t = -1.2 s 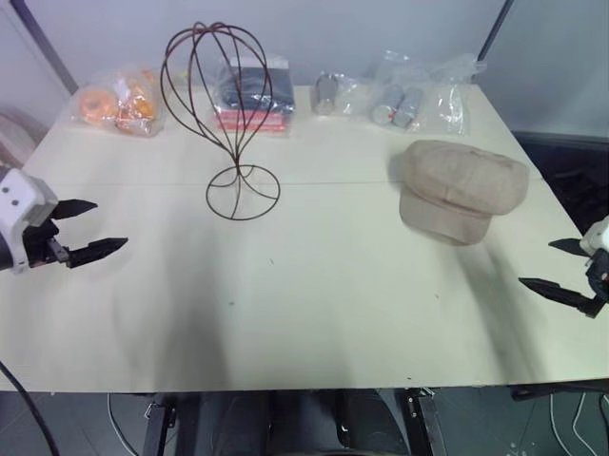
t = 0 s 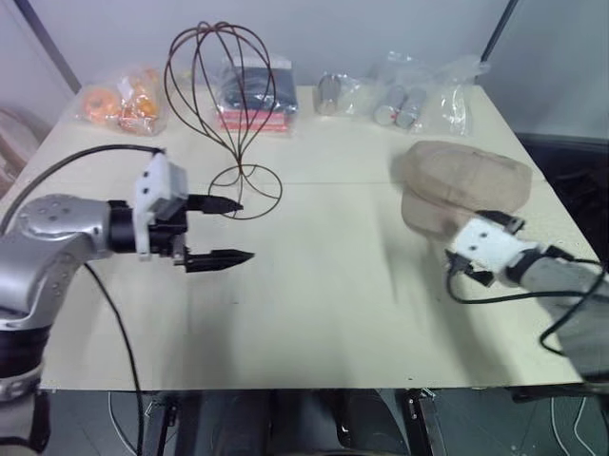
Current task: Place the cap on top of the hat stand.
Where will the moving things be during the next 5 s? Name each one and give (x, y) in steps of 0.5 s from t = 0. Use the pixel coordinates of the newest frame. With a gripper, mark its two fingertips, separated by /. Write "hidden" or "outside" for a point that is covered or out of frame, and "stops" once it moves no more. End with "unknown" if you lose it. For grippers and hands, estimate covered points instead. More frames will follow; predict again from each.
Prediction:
beige cap: (462, 190) (453, 183) (442, 174) hidden hidden (190, 91) (199, 96) (202, 95) (202, 92) (193, 97) (184, 102)
wire hat stand: (221, 121) (217, 121) (212, 122) (206, 123) (204, 125) (205, 125) (210, 125) (213, 124) (213, 124) (208, 127) (204, 130)
left gripper: (244, 207)/(255, 255) (249, 187)/(264, 234) (241, 171)/(261, 215) (106, 120)/(149, 144) (90, 124)/(136, 149) (110, 132)/(155, 166) (188, 134)/(222, 187) (252, 130)/(264, 175) (273, 142)/(269, 148) (240, 153)/(235, 163) (207, 165)/(201, 178)
right gripper: (474, 212)/(445, 250) (457, 199)/(437, 229) (445, 184)/(431, 203) outside outside (254, 124)/(257, 151) (320, 136)/(309, 185) (383, 130)/(365, 182) (385, 122)/(370, 169) (382, 123)/(369, 169) (379, 124)/(368, 170)

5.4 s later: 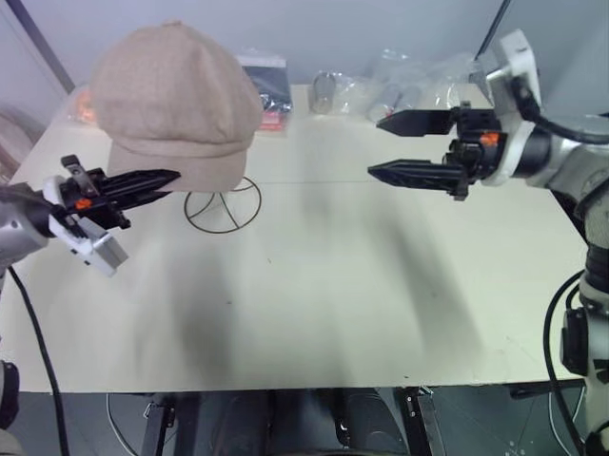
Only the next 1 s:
beige cap: (177, 106) (180, 111) (188, 113)
left gripper: (181, 174)/(173, 190) (159, 181)/(168, 215) (113, 171)/(150, 223)

